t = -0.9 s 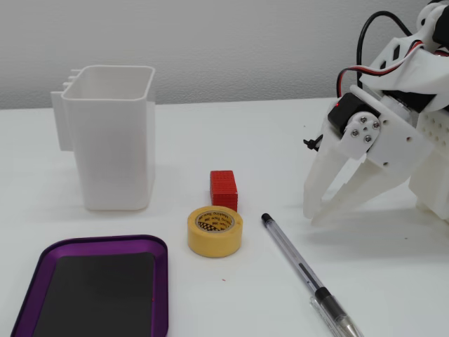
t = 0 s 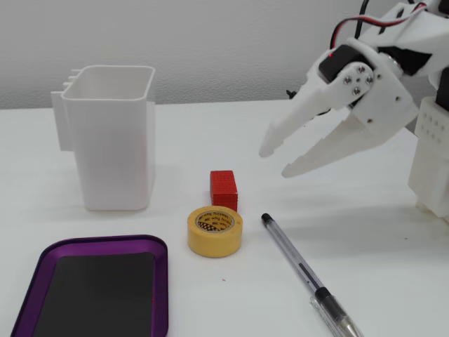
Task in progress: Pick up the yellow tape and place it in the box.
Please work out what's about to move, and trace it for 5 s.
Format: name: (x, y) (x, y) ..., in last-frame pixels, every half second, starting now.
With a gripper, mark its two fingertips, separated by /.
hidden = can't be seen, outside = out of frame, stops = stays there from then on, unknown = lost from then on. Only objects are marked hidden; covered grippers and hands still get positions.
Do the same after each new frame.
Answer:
yellow tape roll: (215, 232) (215, 232) (215, 232) (215, 232) (210, 215) (182, 145) (116, 232) (110, 304) stops
white robot gripper: (263, 155)/(284, 176) (237, 170)/(279, 186) (225, 201)/(271, 209) (218, 226)/(263, 228) (218, 213)/(248, 222) (198, 147)/(212, 166) (131, 231)/(152, 240) (135, 273)/(170, 275) (189, 198)/(226, 208) (244, 123)/(282, 141) (280, 179)/(311, 199)

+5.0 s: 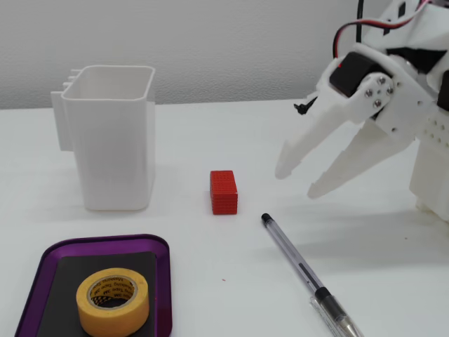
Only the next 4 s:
white robot gripper: (280, 177)/(311, 197) (286, 215)/(319, 233) (310, 224)/(319, 232) stops

